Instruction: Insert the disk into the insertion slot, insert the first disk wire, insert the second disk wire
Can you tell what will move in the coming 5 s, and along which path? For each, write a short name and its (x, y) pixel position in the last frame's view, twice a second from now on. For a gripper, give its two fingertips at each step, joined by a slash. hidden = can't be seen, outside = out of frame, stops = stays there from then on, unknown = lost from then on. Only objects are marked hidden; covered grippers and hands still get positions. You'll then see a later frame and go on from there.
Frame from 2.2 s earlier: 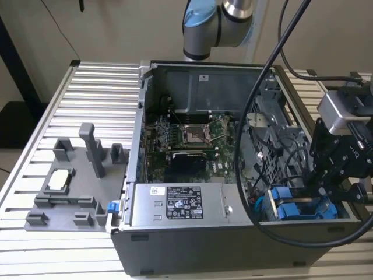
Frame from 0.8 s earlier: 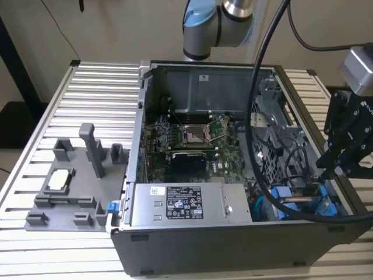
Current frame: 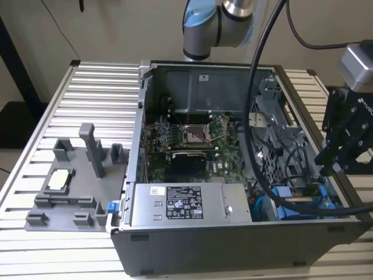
gripper: (315, 135)/(318, 142) (311, 129)/(315, 136) (308, 123)/(312, 130) (304, 123)/(308, 130) (297, 123)/(300, 130) (289, 123)/(292, 130) (280, 123)/(283, 129) (272, 121)/(274, 128) (271, 121)/(274, 128) (271, 123)/(274, 129) (269, 121)/(272, 127)

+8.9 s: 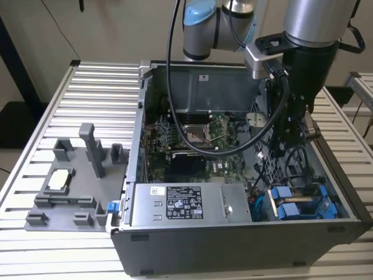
black disk wire: (262, 147) (263, 148) (263, 148) (264, 149) (265, 150) (270, 154) (273, 157) (276, 159) stops
gripper: (268, 124)/(271, 129) (268, 125)/(270, 128) (269, 126)/(270, 128) (270, 128)/(271, 130) (273, 131)/(275, 134) (277, 136)/(278, 139) (280, 142)/(282, 144) (284, 147)/(286, 149) (286, 149)/(287, 151) (283, 143)/(285, 146) (285, 142)/(287, 145)

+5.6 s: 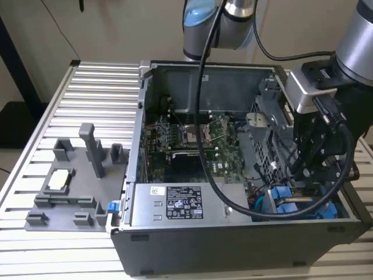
gripper: (289, 143)/(290, 145) (291, 144)/(292, 147) (293, 147)/(294, 149) (293, 148)/(294, 151) stops

